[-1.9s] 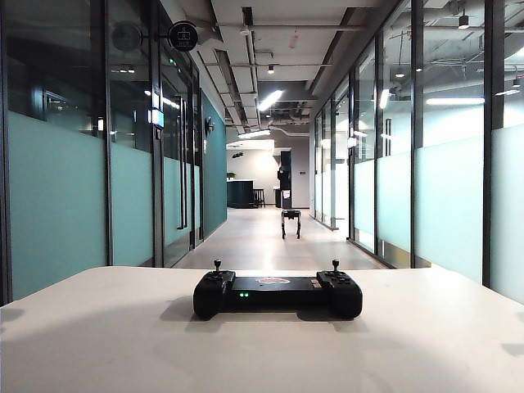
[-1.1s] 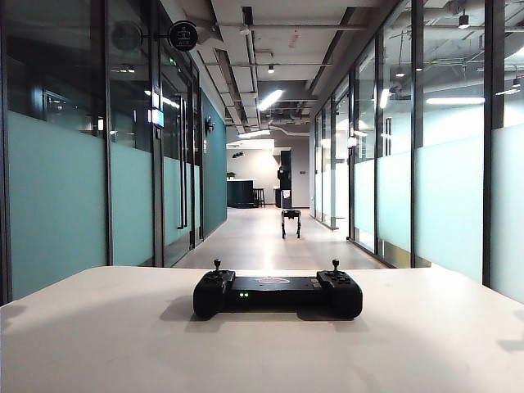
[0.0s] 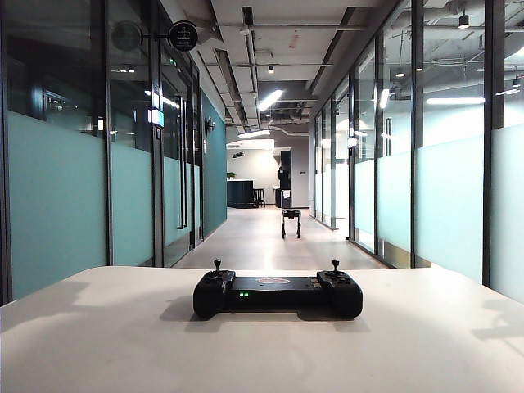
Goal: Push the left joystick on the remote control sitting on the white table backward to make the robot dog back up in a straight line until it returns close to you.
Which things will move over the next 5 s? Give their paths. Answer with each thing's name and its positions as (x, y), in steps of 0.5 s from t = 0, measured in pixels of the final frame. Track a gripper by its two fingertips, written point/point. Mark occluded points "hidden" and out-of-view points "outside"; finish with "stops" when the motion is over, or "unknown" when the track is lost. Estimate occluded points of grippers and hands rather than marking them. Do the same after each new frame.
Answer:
robot's left gripper: outside (43, 89)/(43, 89) (60, 116)/(60, 116) (94, 121)/(94, 121) (120, 148)/(120, 148) (139, 163)/(139, 163) (158, 177)/(158, 177) stops
robot's right gripper: outside outside (506, 107)/(506, 107) (487, 125)/(488, 125) (451, 156)/(451, 156) (398, 171)/(398, 171) (377, 220)/(377, 220) (338, 258)/(371, 258) (325, 273)/(371, 274) (315, 282)/(358, 282) (316, 291)/(355, 290)

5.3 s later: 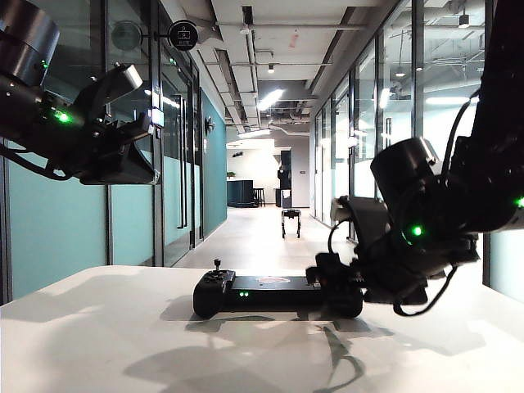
black remote control: (278, 294) (278, 294) (278, 294) (275, 295) (272, 297) (279, 296) (284, 294) (292, 292) (296, 290) stops
robot's left gripper: (161, 180)/(161, 180) (162, 180)/(162, 180) (162, 180)/(162, 180) (162, 180)/(162, 180) (162, 181)/(162, 181) (162, 183)/(162, 183) (172, 203)/(172, 203) (196, 218)/(196, 218) (222, 239)/(222, 239) (233, 253)/(233, 253) (240, 258)/(240, 258)
robot's right gripper: (318, 301)/(358, 300) (312, 302)/(352, 301) (316, 299)/(355, 299) (315, 297)/(353, 297) (317, 297)/(345, 297) (327, 295)/(356, 295) (328, 295)/(358, 294) (340, 291)/(371, 290) stops

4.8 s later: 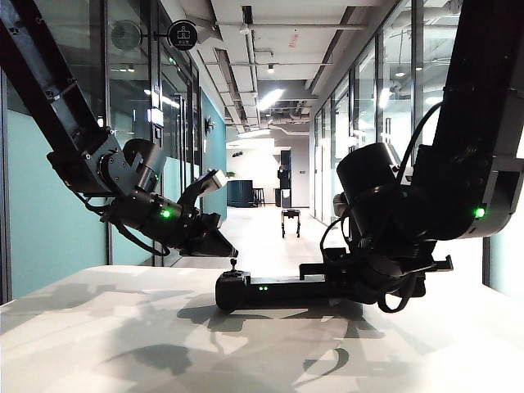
robot's left gripper: (239, 253)/(239, 253) (242, 261)/(242, 261) (243, 265)/(243, 265) (243, 266)/(243, 266) (243, 261)/(243, 261) (249, 260)/(249, 260) (251, 263)/(251, 263) (250, 265)/(250, 265) stops

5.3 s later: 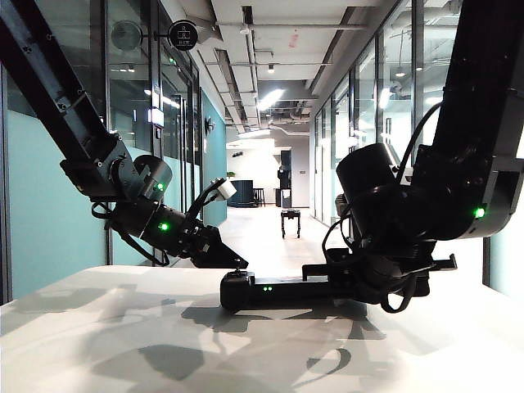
black robot dog: (291, 222) (291, 222) (292, 224) (293, 226) (294, 229) (295, 232) (296, 236) (299, 241) (301, 245) (304, 251) (309, 258)

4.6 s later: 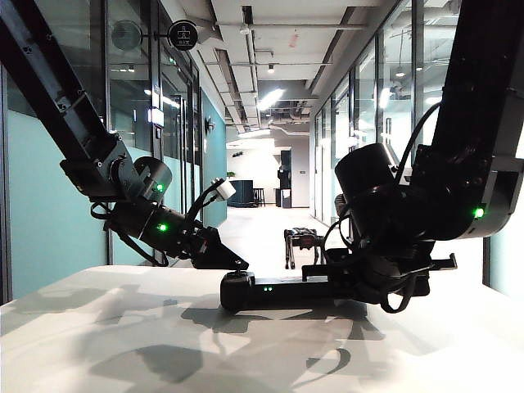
black robot dog: (305, 252) (309, 259) (314, 268) (321, 279) stops
robot's left gripper: (250, 269)/(250, 269) (250, 269)/(250, 269) (250, 269)/(250, 269) (250, 269)/(250, 269) (229, 258)/(229, 258) (215, 214)/(215, 214) (207, 185)/(207, 185) (194, 156)/(194, 156) (179, 108)/(179, 108) (129, 79)/(129, 79) (56, 67)/(56, 67)
robot's right gripper: (348, 287)/(378, 286) (348, 287)/(378, 286) (348, 287)/(378, 285) (348, 287)/(378, 286) (348, 287)/(379, 285) (345, 285)/(381, 283) (344, 267)/(380, 264) (363, 229)/(365, 229) (361, 193)/(362, 193) (356, 165)/(356, 165) (355, 151)/(355, 151)

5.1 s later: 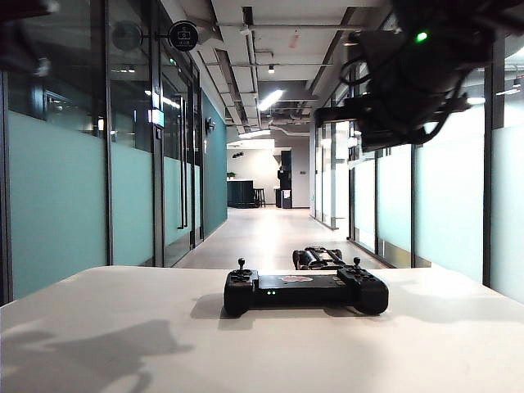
robot's left gripper: (41, 69)/(41, 69) outside outside outside stops
robot's right gripper: (359, 149)/(360, 149) (378, 133)/(379, 133) (397, 109)/(398, 109) (399, 103)/(400, 103) (408, 99)/(409, 99) (466, 128)/(467, 128) (504, 137)/(505, 137) outside outside outside outside

